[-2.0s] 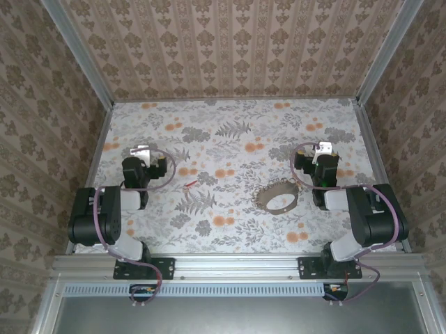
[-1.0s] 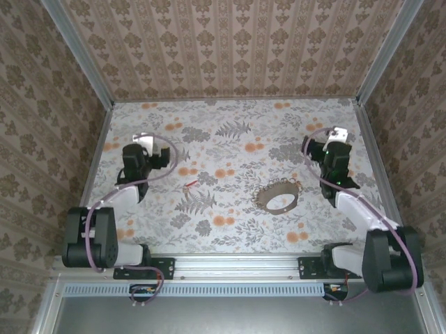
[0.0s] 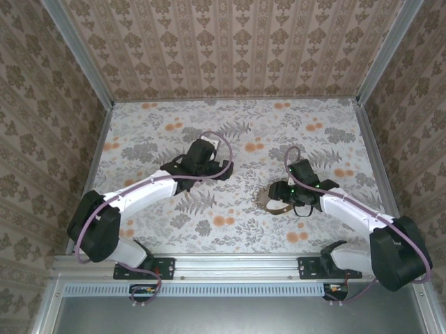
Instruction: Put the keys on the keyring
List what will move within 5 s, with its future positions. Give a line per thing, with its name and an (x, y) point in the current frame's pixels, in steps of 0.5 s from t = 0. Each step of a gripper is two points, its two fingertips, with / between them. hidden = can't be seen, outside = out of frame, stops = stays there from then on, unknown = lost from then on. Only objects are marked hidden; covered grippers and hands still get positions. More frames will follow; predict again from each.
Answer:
metal key organizer plate with rings: (277, 197) (277, 197) (268, 191) (264, 188) stops
robot's left gripper: (204, 159)/(228, 165) (182, 153)/(206, 153) (177, 159)/(201, 158) (179, 161)/(203, 160) (207, 162)/(229, 170) (262, 177)/(269, 188) (277, 189)/(279, 193) (279, 188)/(280, 192) (283, 191)/(284, 193) stops
robot's right gripper: (272, 193)/(284, 196) (268, 197)/(279, 200) (259, 193)/(267, 195) (235, 183)/(246, 185) (282, 180)/(298, 187) (301, 177)/(315, 187) (301, 176)/(314, 187) (300, 177)/(313, 188) (300, 178)/(313, 189) (301, 178)/(314, 189) (310, 177)/(322, 189)

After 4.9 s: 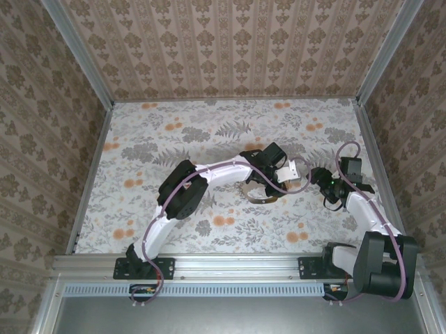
robot's left gripper: (284, 192)/(285, 194) (284, 190)/(284, 192) (283, 191)/(284, 193) (282, 194)/(283, 195) (283, 194)/(283, 194) (285, 192)/(285, 192) (283, 192)/(283, 192) (280, 175)/(283, 183) (281, 183)/(284, 192) (283, 184)/(285, 193) (283, 180)/(285, 189)

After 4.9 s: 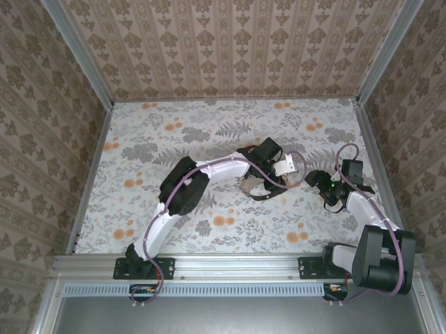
robot's left gripper: (282, 181)/(285, 190) (281, 180)/(285, 189) (279, 173)/(285, 181) (278, 170)/(284, 179) (278, 172)/(284, 180) (280, 173)/(285, 180) (283, 176)/(287, 182) (280, 177)/(286, 185) (270, 156)/(280, 165) (253, 158)/(265, 164) (252, 156)/(264, 163)
robot's right gripper: (307, 179)/(319, 192) (308, 179)/(319, 192) (307, 182)/(319, 194) (307, 182)/(319, 194) (307, 182)/(319, 194) (307, 183)/(319, 195) (307, 183)/(319, 195) (305, 181)/(316, 193) (287, 184)/(297, 191) (283, 180)/(293, 184) (277, 179)/(286, 182)

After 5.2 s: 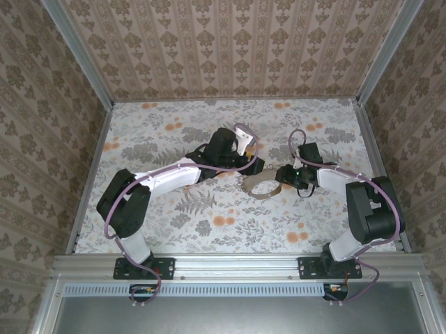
metal key organizer plate with rings: (264, 183) (263, 182) (261, 182) (261, 182) (261, 182) (261, 182) (262, 178) (261, 165) (255, 151) (256, 148) (255, 145)
robot's left gripper: (252, 157)/(264, 163) (251, 157)/(263, 164) (251, 158)/(263, 164) (251, 158)/(263, 164) (252, 158)/(263, 165) (252, 158)/(264, 165) (248, 151)/(265, 161) (231, 122)/(252, 135) (212, 106)/(235, 117) (215, 107)/(234, 120) (230, 109)/(238, 115)
robot's right gripper: (277, 178)/(286, 181) (277, 176)/(286, 179) (276, 178)/(284, 180) (276, 179)/(283, 180) (277, 181)/(283, 181) (280, 180)/(281, 180) (280, 174)/(281, 174) (268, 149)/(268, 149) (257, 126)/(257, 126) (257, 122)/(257, 122) (259, 121)/(260, 121)

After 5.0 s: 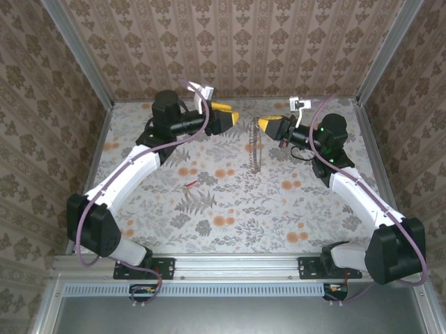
metal key organizer plate with rings: (255, 145) (252, 145) (252, 146) (250, 147) (249, 148) (249, 148) (249, 148) (252, 148) (250, 149) (252, 152) (254, 156)
robot's left gripper: (231, 109)/(238, 115) (248, 122)/(251, 124) (249, 121)/(252, 123) (253, 123)/(254, 125) (254, 122)/(254, 124) (252, 123)/(253, 124) (253, 123)/(253, 125) (253, 124)/(253, 124) (254, 129)/(254, 129) (250, 134)/(250, 134) (248, 135)/(248, 135)
robot's right gripper: (259, 121)/(260, 120) (256, 121)/(256, 121) (254, 122)/(254, 122) (254, 122)/(254, 122) (254, 120)/(254, 120) (254, 120)/(254, 120) (254, 120)/(254, 120) (255, 119)/(255, 119) (253, 118)/(255, 118) (265, 117)/(269, 118) (257, 131)/(260, 132)

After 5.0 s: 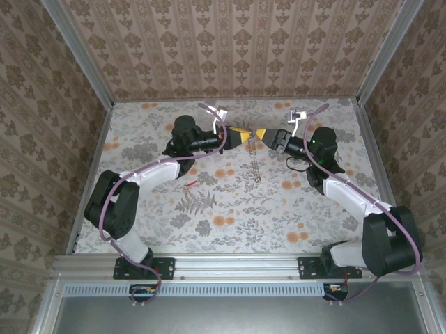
metal key organizer plate with rings: (254, 156) (249, 153) (247, 154) (253, 155) (249, 155) (247, 157) (245, 149) (246, 138) (246, 131) (239, 132) (233, 145)
robot's left gripper: (248, 135)/(248, 135) (248, 136)/(248, 136) (248, 136)/(248, 136) (248, 136)/(248, 136) (248, 136)/(248, 136) (248, 133)/(248, 134) (228, 112)/(234, 120) (227, 109)/(233, 117) (224, 102)/(233, 110) (208, 95)/(223, 101) (200, 93)/(215, 103)
robot's right gripper: (257, 131)/(260, 132) (254, 133)/(256, 133) (253, 134)/(254, 135) (252, 138)/(254, 139) (251, 139)/(252, 139) (251, 136)/(251, 136) (250, 132)/(250, 132) (249, 113)/(249, 113) (249, 105)/(249, 104) (243, 107)/(243, 107) (234, 124)/(234, 124)

